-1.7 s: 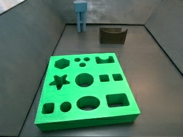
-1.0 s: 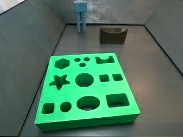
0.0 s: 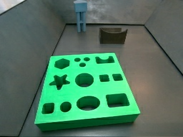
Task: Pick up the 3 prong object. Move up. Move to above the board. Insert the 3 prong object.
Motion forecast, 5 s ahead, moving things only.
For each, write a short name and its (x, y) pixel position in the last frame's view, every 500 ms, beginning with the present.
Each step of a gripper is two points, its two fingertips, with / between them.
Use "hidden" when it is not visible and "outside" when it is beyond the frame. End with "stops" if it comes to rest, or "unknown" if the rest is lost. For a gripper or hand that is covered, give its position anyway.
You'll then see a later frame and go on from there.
blue three-prong peg: (81, 15) (81, 15) (81, 15) (81, 15) (82, 15) (82, 15) (82, 13) (85, 7) (85, 3) (85, 2) (84, 1)
gripper: outside (90, 0)/(72, 1) (89, 2)/(73, 4) (90, 7)/(74, 9) (86, 9)/(79, 10) (86, 9)/(79, 10) (86, 8)/(79, 9) outside outside outside outside

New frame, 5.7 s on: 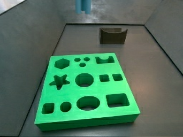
blue three-prong peg: (83, 3) (83, 5) (84, 6) (84, 9) (82, 11) (82, 16) (82, 23) (82, 31) (81, 34) (80, 36) (79, 37)
gripper: outside outside outside outside outside outside (85, 14)/(77, 11) (84, 24)/(77, 20) (83, 28)/(76, 23) (82, 31)/(75, 27) (82, 31)/(74, 27)

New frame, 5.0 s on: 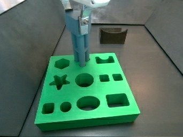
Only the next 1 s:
blue three-prong peg: (79, 37) (81, 43) (82, 49)
gripper: (82, 31)/(74, 27) (80, 37)/(73, 32) (83, 47)/(76, 42)

